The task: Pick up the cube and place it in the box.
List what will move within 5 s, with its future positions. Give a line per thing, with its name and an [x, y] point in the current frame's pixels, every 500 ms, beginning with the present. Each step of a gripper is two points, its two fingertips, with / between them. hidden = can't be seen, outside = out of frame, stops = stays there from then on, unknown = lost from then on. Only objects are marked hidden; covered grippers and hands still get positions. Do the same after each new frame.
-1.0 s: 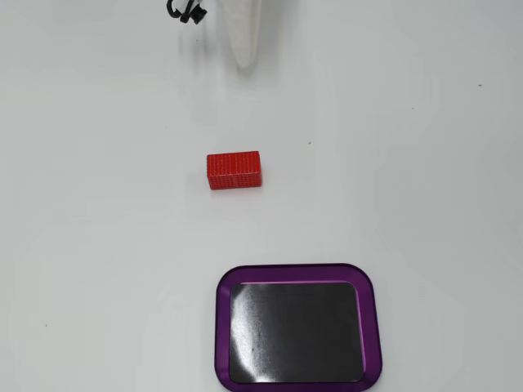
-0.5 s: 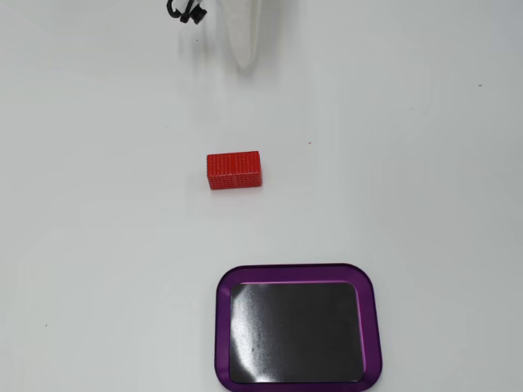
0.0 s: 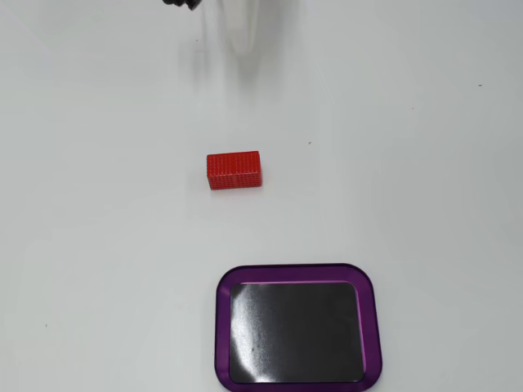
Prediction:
red block: [234, 170] [234, 170] [234, 170] [234, 170] [234, 168] [247, 173] [306, 236] [320, 304] [317, 315] stops
white robot gripper: [241, 54]/[245, 53] [231, 79]/[237, 72] [224, 170]/[230, 141] [223, 196]/[228, 155] [228, 194]/[230, 160] [244, 194]/[244, 167] [306, 258]/[302, 230] [321, 320]/[315, 284] [314, 252]/[308, 225] [313, 171]/[307, 158] outside

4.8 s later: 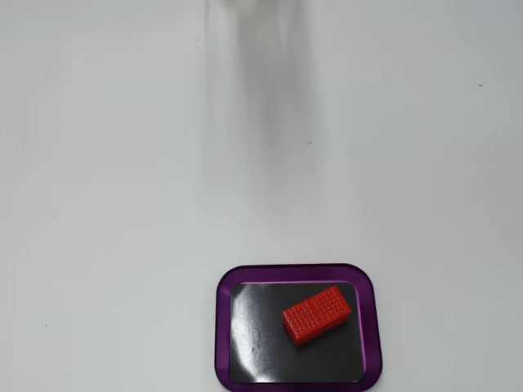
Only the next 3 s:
white robot gripper: outside [231, 46]/[238, 47] [231, 64]/[237, 61] [235, 69]/[239, 65] [237, 64]/[241, 61] stops

